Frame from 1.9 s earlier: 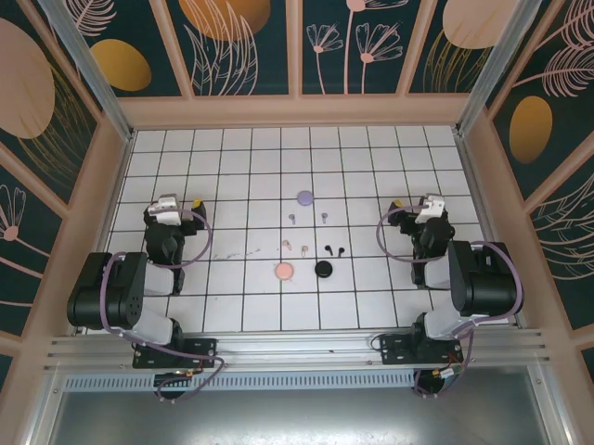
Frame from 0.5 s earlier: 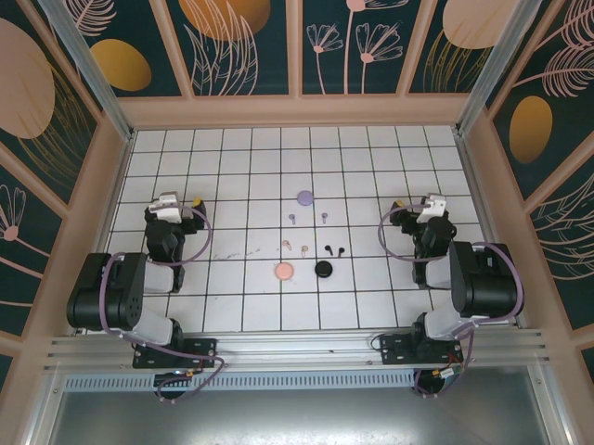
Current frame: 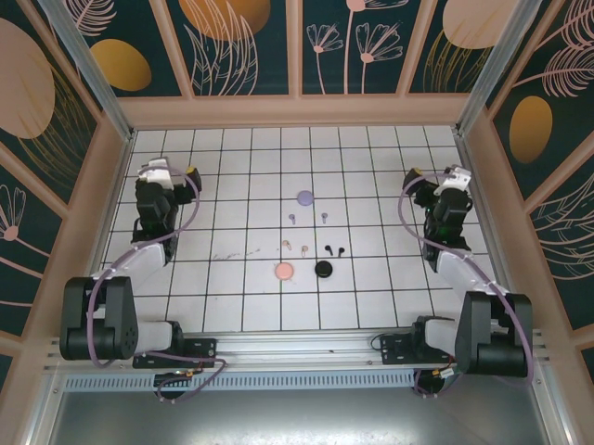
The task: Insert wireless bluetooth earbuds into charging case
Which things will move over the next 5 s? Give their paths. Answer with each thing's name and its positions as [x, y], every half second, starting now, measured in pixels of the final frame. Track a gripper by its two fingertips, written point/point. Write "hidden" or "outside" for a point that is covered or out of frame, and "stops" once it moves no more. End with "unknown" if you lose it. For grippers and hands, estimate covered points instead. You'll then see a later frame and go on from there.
robot's left gripper: [155, 172]/[188, 166] [182, 168]/[208, 159] [205, 182]/[228, 169] [207, 199]/[230, 183] [217, 201]/[240, 186] [219, 196]/[242, 181] stops
robot's right gripper: [416, 170]/[448, 180] [366, 190]/[394, 196] [325, 239]/[352, 240] [314, 254]/[341, 252] [315, 267]/[339, 264] [311, 269]/[333, 266] [311, 270]/[331, 266] [304, 278]/[326, 273] [301, 272]/[324, 267] stops

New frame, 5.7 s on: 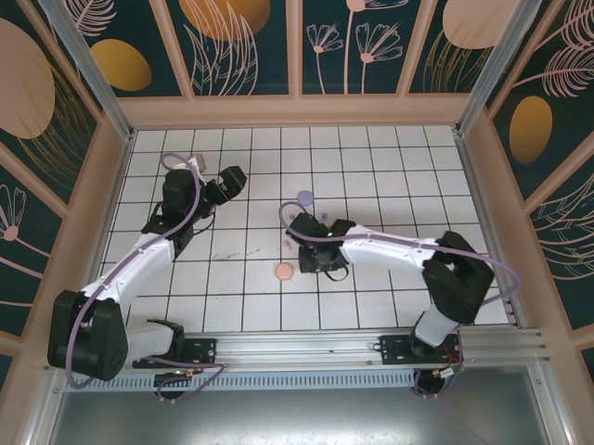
black round charging case: hidden hidden [305, 176] [304, 176] [302, 177] [301, 177] [301, 178] [309, 187] [314, 195] stops
robot's left gripper: [221, 184]/[241, 170] [254, 184]/[272, 179] [284, 190]/[295, 190] [292, 179]/[301, 180] [296, 178]/[302, 179] [298, 177]/[301, 178] [300, 178]/[302, 179] [307, 190]/[310, 191] [314, 199]/[316, 201] stops
robot's right gripper: [306, 264]/[321, 262] [314, 180]/[326, 187] [305, 165]/[312, 177] [296, 171]/[303, 183] [292, 168]/[300, 180] [293, 169]/[300, 180] [302, 158]/[315, 177] [331, 186]/[351, 192] [321, 197]/[338, 192] [322, 199]/[337, 195] [332, 206]/[345, 203]

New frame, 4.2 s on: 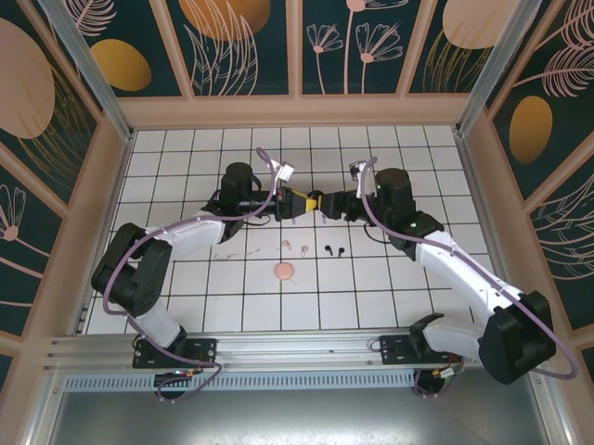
black round charging case: [316, 198] [316, 198] [317, 197] [317, 195] [317, 195] [317, 195] [318, 195] [318, 196] [322, 186] stops
robot's left gripper: [315, 201]/[316, 202] [316, 203]/[317, 204] [315, 202]/[316, 204] [317, 198]/[318, 200] [317, 198]/[318, 200] [317, 199]/[318, 200] [318, 200]/[318, 202] [318, 200]/[319, 202] [315, 197]/[320, 204] [298, 170]/[309, 183] [298, 180]/[305, 192]
robot's right gripper: [319, 199]/[336, 194] [328, 199]/[342, 196] [329, 208]/[340, 203] [326, 209]/[335, 204] [326, 204]/[333, 200] [325, 202]/[332, 198] [324, 200]/[331, 197] [325, 199]/[326, 198] [327, 191]/[327, 191] [340, 171]/[341, 171] [329, 179]/[329, 179]

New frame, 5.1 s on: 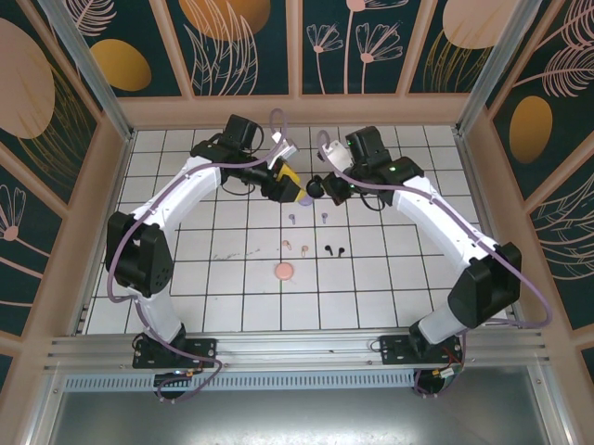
black round charging case: [316, 187] [304, 187] [304, 187] [301, 183] [298, 178] [291, 172] [265, 161] stops
robot's left gripper: [299, 181]/[306, 193] [301, 187]/[306, 196] [303, 189]/[306, 195] [305, 191]/[306, 193] [305, 192]/[306, 195] [289, 172]/[291, 176] [266, 163]/[270, 168] stops
robot's right gripper: [324, 184]/[324, 183] [310, 185]/[310, 184] [311, 185]/[311, 184] [312, 184]/[312, 184] [330, 171]/[345, 160] [337, 210]/[354, 207] [327, 241]/[342, 237] [320, 247]/[333, 243] [319, 249]/[330, 245] stops

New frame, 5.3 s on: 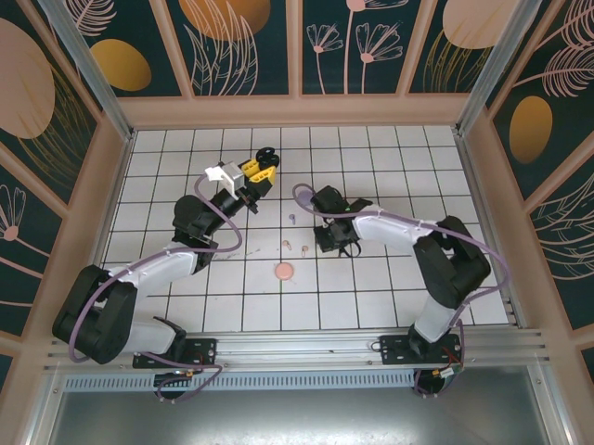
black round charging case: [267, 159] [279, 164] [288, 167] [293, 166] [298, 164] [300, 164] [301, 165] [299, 165] [297, 168] [292, 172] [288, 174]
robot's left gripper: [268, 161]/[272, 165] [280, 168]/[285, 173] [294, 167]/[298, 173] [299, 164]/[304, 170] [300, 164]/[305, 170] [301, 165]/[305, 171] [301, 167]/[306, 172] [301, 165]/[305, 171] [297, 171]/[301, 176] [290, 173]/[295, 179] [288, 176]/[293, 181]
robot's right gripper: [323, 243]/[328, 241] [317, 171]/[322, 170] [320, 142]/[324, 140] [308, 151]/[312, 148] [299, 157]/[303, 155] [299, 158]/[302, 156] [296, 165]/[300, 163] [290, 159]/[313, 148] [346, 163]/[369, 166] [347, 237]/[363, 242] [334, 245]/[348, 249]

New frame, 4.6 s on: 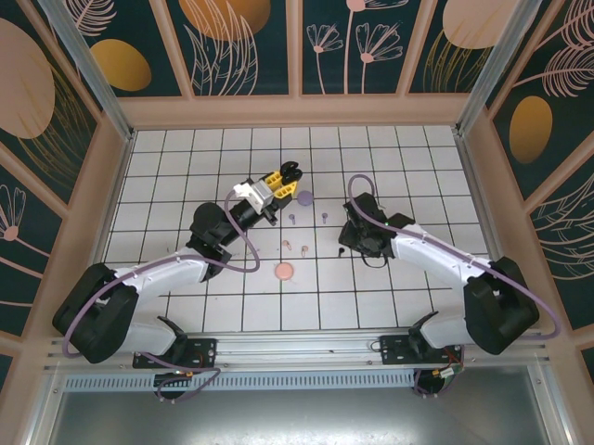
robot's left gripper: [290, 174]/[295, 180] [287, 176]/[292, 182] [287, 177]/[292, 183] [287, 177]/[292, 182] [287, 177]/[292, 182] [288, 177]/[292, 183] [289, 175]/[293, 181] [292, 172]/[297, 178] [298, 168]/[302, 174] stops
robot's right gripper: [345, 238]/[360, 243] [334, 243]/[347, 248] [334, 247]/[345, 250] [335, 249]/[345, 251] [337, 249]/[344, 251] [337, 245]/[342, 247] [329, 190]/[334, 192] [325, 136]/[331, 137] [309, 143]/[315, 142] [303, 155]/[309, 153] [302, 155]/[307, 153]

